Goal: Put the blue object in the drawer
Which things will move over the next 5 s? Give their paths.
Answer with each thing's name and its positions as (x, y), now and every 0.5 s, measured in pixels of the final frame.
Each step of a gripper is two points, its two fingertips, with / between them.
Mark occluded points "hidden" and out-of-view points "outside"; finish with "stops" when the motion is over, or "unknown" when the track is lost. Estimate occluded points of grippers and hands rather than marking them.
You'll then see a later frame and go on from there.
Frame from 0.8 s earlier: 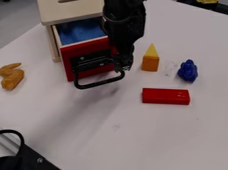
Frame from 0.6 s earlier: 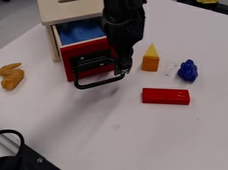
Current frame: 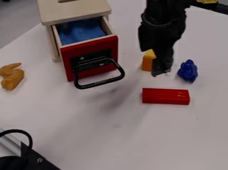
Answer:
blue toy berry cluster: (188, 71) (188, 71) (188, 71) (188, 72) (188, 72) (171, 62) (142, 45) (114, 28) (95, 26) (83, 27) (83, 31)
black robot gripper: (143, 50)/(154, 76) (163, 57)/(184, 77) (176, 61)/(197, 77) (179, 65)/(200, 80) (177, 70)/(196, 83) (159, 63)/(177, 75) (131, 47)/(150, 59) (103, 31)/(123, 44) (84, 30)/(105, 41) (72, 31)/(93, 40) (72, 34)/(94, 41)

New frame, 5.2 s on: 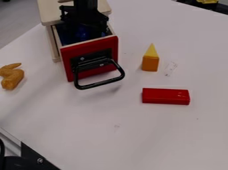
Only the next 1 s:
black robot gripper: (72, 35)/(95, 43) (71, 32)/(99, 40) (76, 19)/(101, 26)

